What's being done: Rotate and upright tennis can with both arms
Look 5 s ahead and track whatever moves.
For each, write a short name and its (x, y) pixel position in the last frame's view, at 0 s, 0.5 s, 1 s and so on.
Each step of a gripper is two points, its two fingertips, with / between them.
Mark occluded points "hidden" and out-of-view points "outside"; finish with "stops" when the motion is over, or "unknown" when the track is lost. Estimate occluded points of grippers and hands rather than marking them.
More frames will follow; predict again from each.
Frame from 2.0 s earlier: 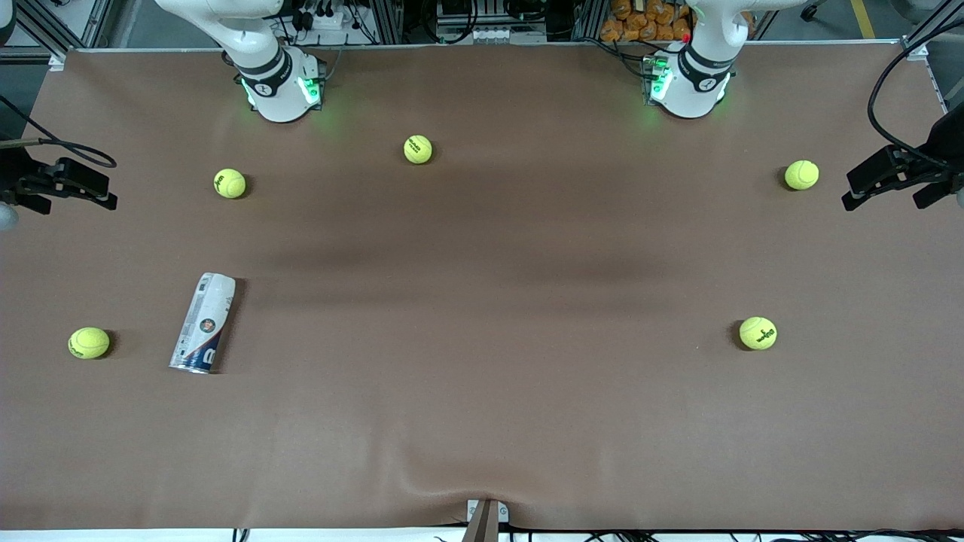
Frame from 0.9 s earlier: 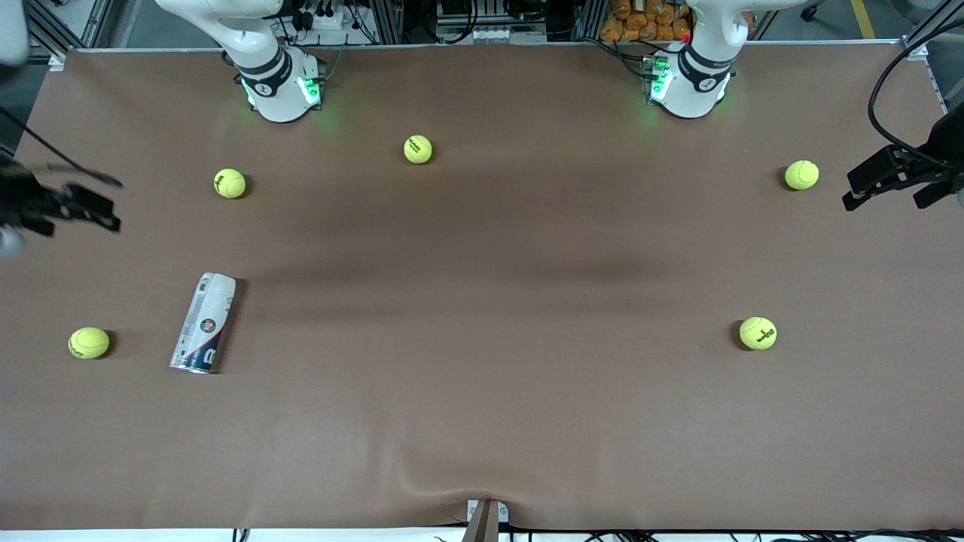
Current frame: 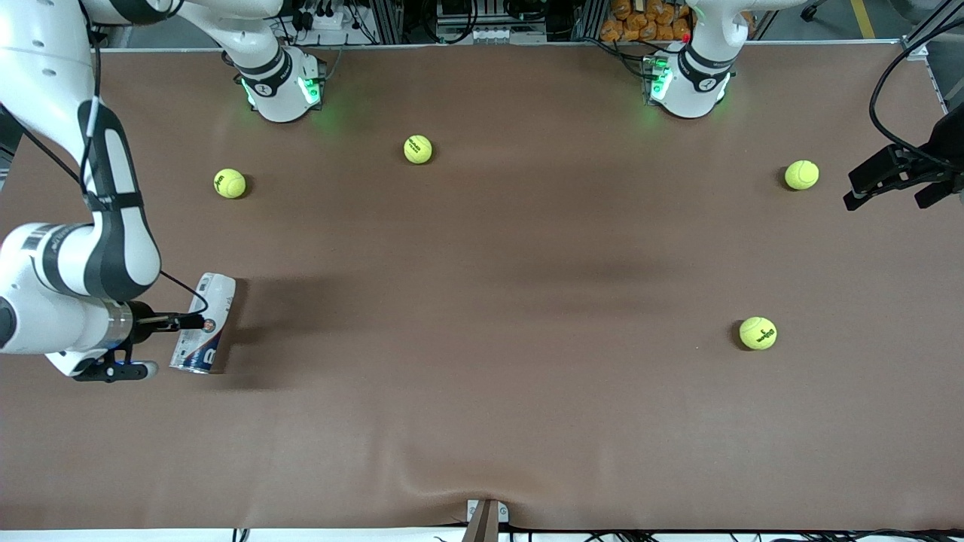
clear tennis ball can with white and blue label: (203, 322) (203, 322) (203, 322) (203, 326) (206, 331) (263, 351) (346, 347) (450, 312) (476, 284) (481, 282) (484, 288)
robot's left gripper: (850, 205)/(915, 203) (851, 205)/(916, 203) (851, 205)/(917, 203) (851, 205)/(917, 202) (849, 202)/(915, 199) (849, 202)/(915, 199) (847, 202)/(912, 199) (845, 203)/(910, 200) (837, 211)/(900, 208) (831, 213)/(894, 211) (821, 221)/(883, 223)
robot's right gripper: (155, 324)/(198, 322) (168, 325)/(208, 325) (189, 315)/(227, 315) (191, 318)/(226, 317) (197, 329)/(223, 322) (255, 353)/(277, 334) (343, 359)/(360, 332) (429, 334)/(437, 304) (481, 296)/(480, 269) (473, 300)/(473, 274) (481, 310)/(478, 277)

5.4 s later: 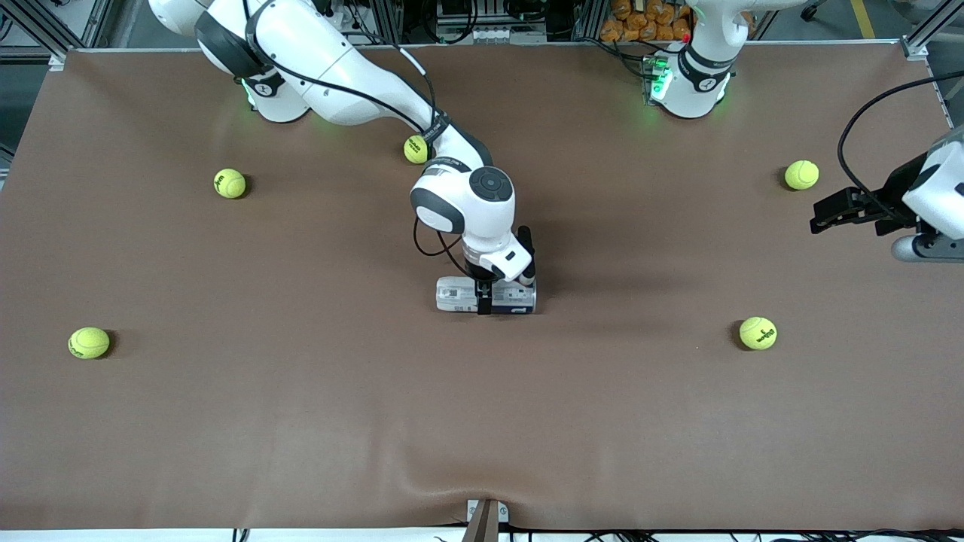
robot's left gripper: (814, 229)/(874, 230) (783, 239)/(836, 242) (719, 254)/(758, 258) (687, 274)/(717, 277) (642, 285)/(668, 290) (599, 280)/(622, 285) (573, 286)/(590, 292) (553, 290)/(563, 297) (545, 289)/(555, 296) (534, 293)/(545, 299) (521, 291)/(531, 297)
robot's right gripper: (482, 312)/(480, 278) (483, 298)/(490, 262) (406, 289)/(441, 258) (259, 278)/(314, 265) (80, 254)/(136, 249) (38, 208)/(96, 204) (38, 186)/(97, 185) (40, 180)/(101, 178) (44, 165)/(108, 167) (37, 166)/(101, 168) (36, 167)/(100, 168)

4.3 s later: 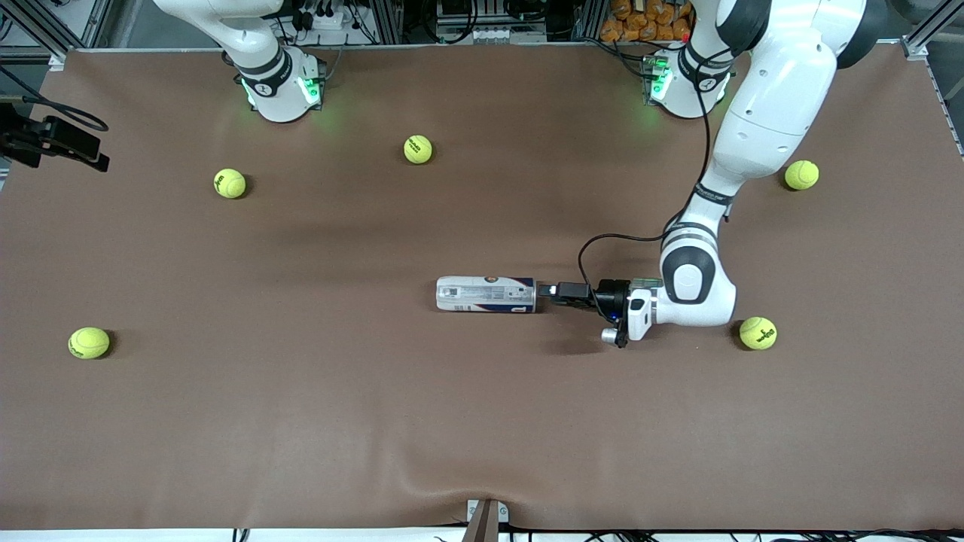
clear tennis ball can with white and blue label: (487, 294) (487, 294) (487, 294) (486, 296) (476, 300) (470, 292) (467, 278) (464, 264) (468, 254) (478, 247) (482, 246)
robot's left gripper: (539, 291)/(550, 298) (524, 292)/(535, 298) (516, 291)/(523, 295) (514, 296)/(515, 296) (500, 301)/(501, 302) (481, 297)/(483, 297) (458, 279)/(461, 279) (447, 256)/(450, 255) (462, 241)/(465, 240) stops
robot's right gripper: (42, 161)/(105, 165) (36, 167)/(100, 168) (37, 168)/(101, 167) (13, 175)/(78, 171) (14, 177)/(78, 173) (11, 179)/(74, 176) (12, 180)/(75, 176) (1, 180)/(64, 177) (15, 192)/(75, 188) (14, 191)/(74, 191) (22, 189)/(79, 197)

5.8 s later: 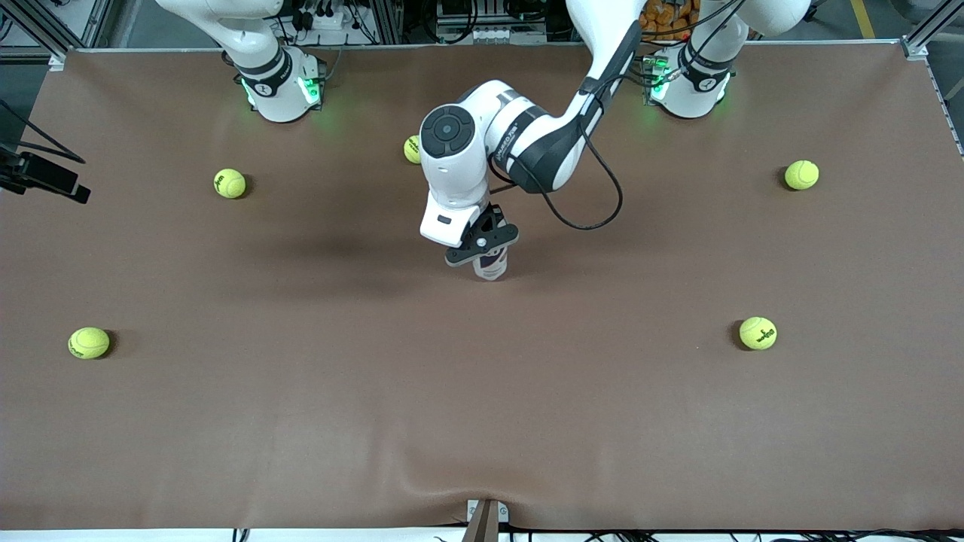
robot's left gripper: (469, 242)/(473, 241) (469, 244)/(474, 241) (461, 246)/(478, 239) (458, 243)/(483, 233) (451, 243)/(494, 226) (483, 251)/(533, 238) (548, 269)/(603, 260) (646, 274)/(707, 270) (748, 274)/(810, 274) (763, 232)/(827, 234) (783, 199)/(847, 200)

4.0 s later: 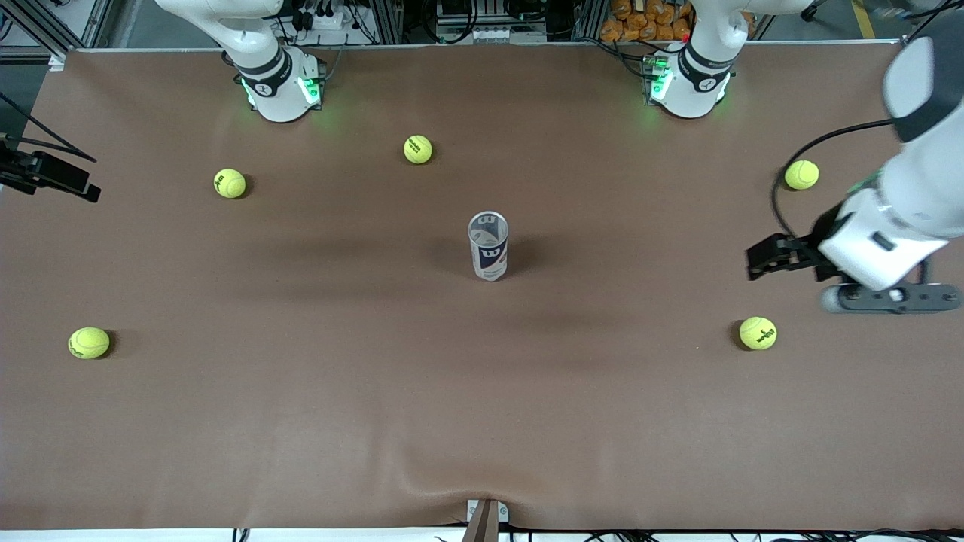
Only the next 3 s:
robot's left gripper: (750, 274)/(812, 274) (763, 232)/(827, 233) (784, 199)/(848, 200) (807, 203)/(871, 203) (810, 202)/(874, 202) (815, 202)/(879, 202) (818, 194)/(883, 196)

